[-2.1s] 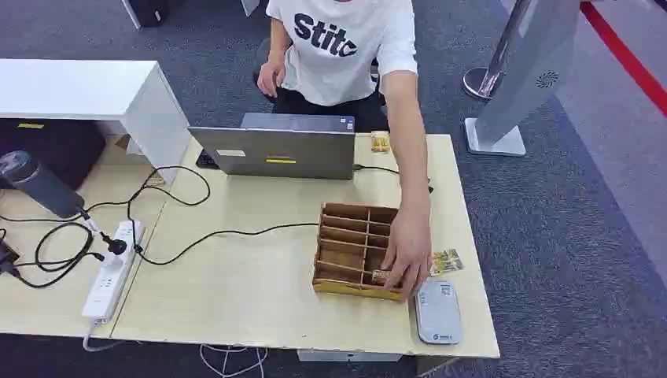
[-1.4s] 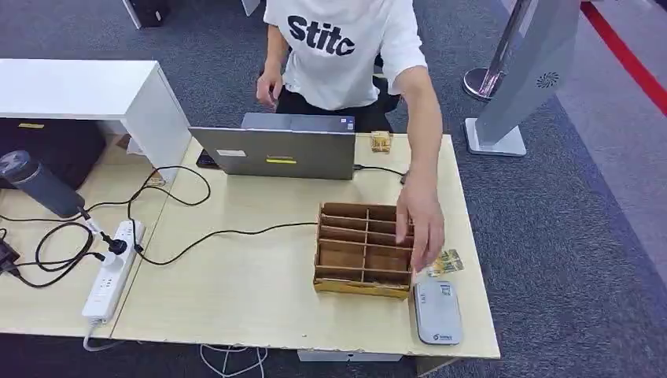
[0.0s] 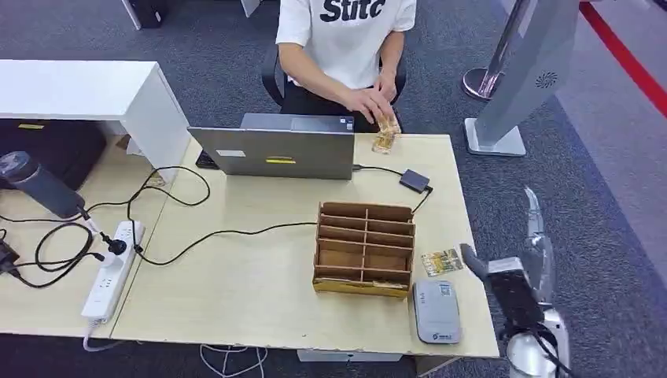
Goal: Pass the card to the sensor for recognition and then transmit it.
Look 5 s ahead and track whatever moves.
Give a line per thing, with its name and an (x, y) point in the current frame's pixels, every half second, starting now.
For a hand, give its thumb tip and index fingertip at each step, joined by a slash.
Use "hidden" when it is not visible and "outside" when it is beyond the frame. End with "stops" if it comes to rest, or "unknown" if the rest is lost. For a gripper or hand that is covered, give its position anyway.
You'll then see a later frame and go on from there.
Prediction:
yellow printed card: (388, 123) (379, 131) (372, 135) (372, 129) (378, 154) (388, 199) (408, 235) (452, 247) (484, 252) (475, 268) (465, 280)
human hand on the left: (379, 119)/(393, 119) (364, 123)/(378, 121) (351, 121)/(365, 117) (347, 96)/(363, 93) (337, 89)/(349, 90) (323, 95)/(327, 100) (314, 97)/(315, 105) (317, 95)/(321, 103) (329, 96)/(333, 104) (340, 97)/(344, 104) (338, 96)/(342, 104)
human hand on the right: (376, 90)/(379, 101) (375, 94)/(381, 104) (374, 98)/(381, 105) (375, 98)/(380, 105) (360, 98)/(363, 105) (334, 97)/(335, 106) (318, 96)/(317, 105) (321, 95)/(321, 103) (332, 96)/(335, 104) (343, 97)/(346, 105) (341, 97)/(343, 105)
five-fingered robot hand: (464, 245)/(527, 188) (409, 194)/(448, 124) (366, 150)/(384, 77) (370, 137)/(381, 103) (378, 159)/(386, 142) (390, 206)/(396, 190) (411, 240)/(415, 226) (453, 249)/(458, 238) (483, 255)/(492, 245) (474, 271)/(481, 259) (463, 283)/(466, 270)

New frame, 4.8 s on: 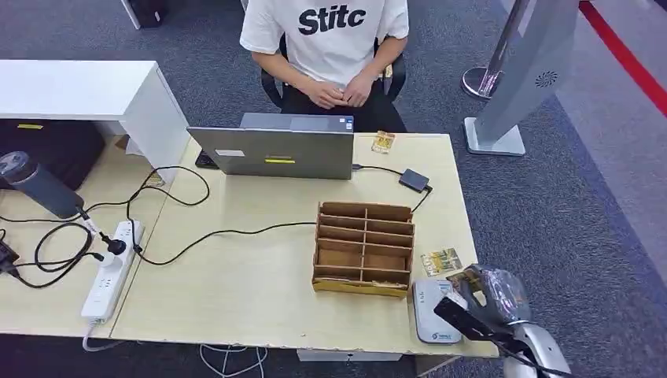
yellow printed card: (466, 281) (464, 279) (462, 244) (395, 169) (303, 114) (311, 131) (382, 141) stops
human hand on the left: (342, 96)/(346, 103) (332, 97)/(337, 105) (357, 90)/(365, 93) (345, 97)/(347, 108) (302, 108)/(292, 125) (310, 123)/(304, 130) (373, 141)/(385, 143) (363, 123)/(375, 125) (340, 95)/(346, 100) (339, 95)/(344, 101) (345, 97)/(351, 102)
human hand on the right: (345, 96)/(347, 104) (336, 98)/(338, 107) (330, 106)/(333, 112) outside outside (342, 111)/(346, 121) stops
five-fingered robot hand: (465, 283)/(469, 269) (460, 284)/(462, 270) (458, 248)/(462, 234) (393, 175)/(395, 157) (302, 133)/(295, 104) (270, 178)/(242, 126) (306, 228)/(270, 163) (357, 280)/(337, 223) (378, 322)/(364, 262) (367, 336)/(351, 277) (359, 334)/(344, 275)

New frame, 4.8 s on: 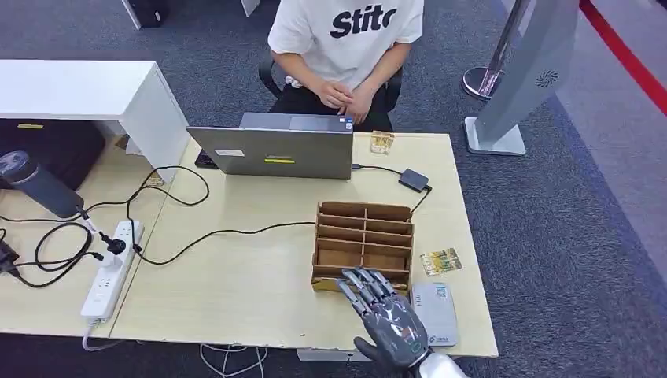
yellow printed card: hidden hidden hidden (389, 285) (389, 285) (389, 285) (389, 285) (389, 285) hidden (378, 244) (359, 170)
wooden compartment organizer: (362, 250) (362, 250) (362, 250) (362, 250) (362, 250) (362, 250) (362, 250) (362, 252) (362, 260) (362, 265) (362, 265)
human hand on the left: (345, 96)/(352, 101) (344, 97)/(350, 103) (343, 98)/(348, 105) (343, 100)/(348, 106) (344, 100)/(349, 107) (346, 100)/(350, 107) (346, 100)/(351, 108) (346, 100)/(351, 108) (345, 97)/(351, 103) (345, 106)/(346, 117) (343, 132)/(333, 156)
five-fingered robot hand: (355, 340)/(338, 282) (365, 324)/(352, 265) (375, 307)/(367, 247) (380, 298)/(377, 238) (380, 299)/(377, 240) (379, 302)/(376, 242) (378, 299)/(376, 247) (379, 290)/(379, 262) (381, 280)/(381, 268) (379, 239)/(377, 226) (360, 164)/(358, 147)

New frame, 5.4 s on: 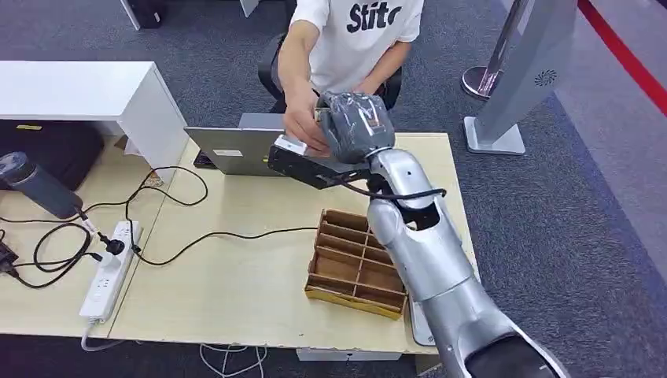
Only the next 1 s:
yellow printed card: (322, 124) (348, 130) (373, 136)
human hand on the left: (321, 123)/(325, 147) (344, 128)/(352, 144) (367, 134)/(378, 141)
five-fingered robot hand: (324, 116)/(322, 100) (413, 161)/(428, 151) (502, 206)/(533, 202)

